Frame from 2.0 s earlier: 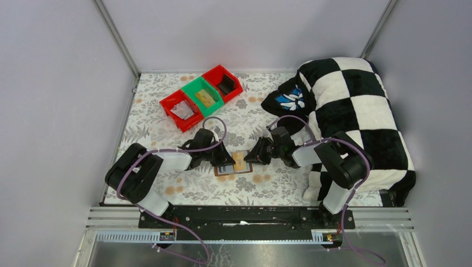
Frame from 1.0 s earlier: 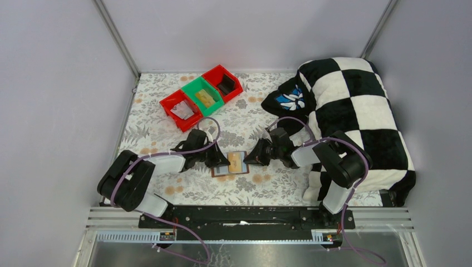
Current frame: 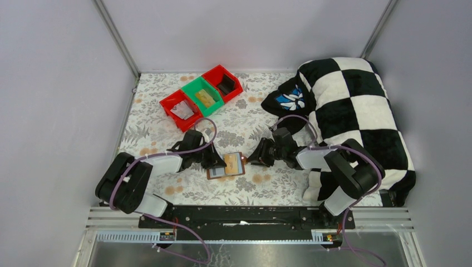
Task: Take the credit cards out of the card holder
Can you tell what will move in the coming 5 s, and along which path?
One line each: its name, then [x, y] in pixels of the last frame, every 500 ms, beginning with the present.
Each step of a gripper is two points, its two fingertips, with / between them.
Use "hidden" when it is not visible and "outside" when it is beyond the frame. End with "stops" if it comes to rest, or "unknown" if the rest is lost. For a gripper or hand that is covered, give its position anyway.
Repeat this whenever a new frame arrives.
gold credit card: [231, 164] [231, 165] [230, 167] [230, 168] [229, 169] [229, 169] [229, 169] [227, 170] [224, 169] stops
robot's left gripper: [226, 165]/[226, 165] [227, 166]/[227, 166] [227, 166]/[227, 166] [227, 167]/[227, 167] [224, 170]/[224, 170] [224, 171]/[226, 170] [225, 170]/[225, 170] [222, 170]/[222, 170] stops
robot's right gripper: [247, 160]/[251, 162] [237, 155]/[243, 156] [239, 157]/[244, 157] [243, 157]/[243, 157] [245, 158]/[245, 158] [241, 164]/[243, 164] [235, 165]/[238, 164] [235, 162]/[237, 162] [236, 163]/[237, 163] [233, 165]/[235, 166] [229, 170]/[232, 170]

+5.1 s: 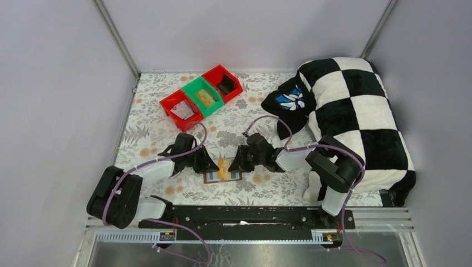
gold credit card: [222, 168] [222, 168] [222, 168] [222, 168] [222, 168] [221, 169] [218, 168] [216, 167] [215, 166] [214, 166] [212, 169]
robot's left gripper: [219, 169]/[219, 169] [220, 169]/[221, 168] [221, 169]/[221, 169] [222, 169]/[223, 168] [221, 169]/[221, 169] [218, 169]/[218, 169] [215, 167]/[215, 167] [212, 167]/[212, 167] stops

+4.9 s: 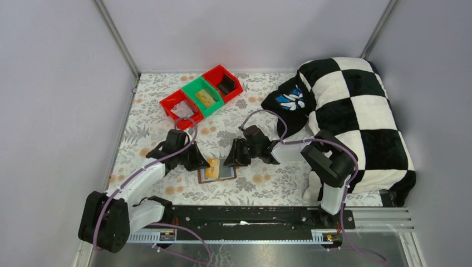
gold credit card: [212, 169] [212, 169] [212, 169] [212, 169] [212, 169] [212, 163] [207, 131] [208, 98] stops
robot's left gripper: [209, 165]/[209, 165] [204, 168]/[210, 165] [204, 167]/[211, 163] [204, 166]/[212, 162] [207, 166]/[215, 162] [213, 167]/[213, 167] [207, 127]/[207, 127] [207, 95]/[207, 95] [205, 91]/[206, 91] [201, 92]/[206, 87] [200, 100]/[210, 98]
robot's right gripper: [224, 163]/[229, 165] [220, 162]/[225, 164] [218, 168]/[222, 169] [217, 169]/[221, 170] [215, 169]/[219, 170] [215, 169]/[218, 170] [225, 159]/[237, 163] [242, 150]/[258, 152] [248, 152]/[264, 153] [249, 152]/[266, 153] [254, 132]/[275, 132]

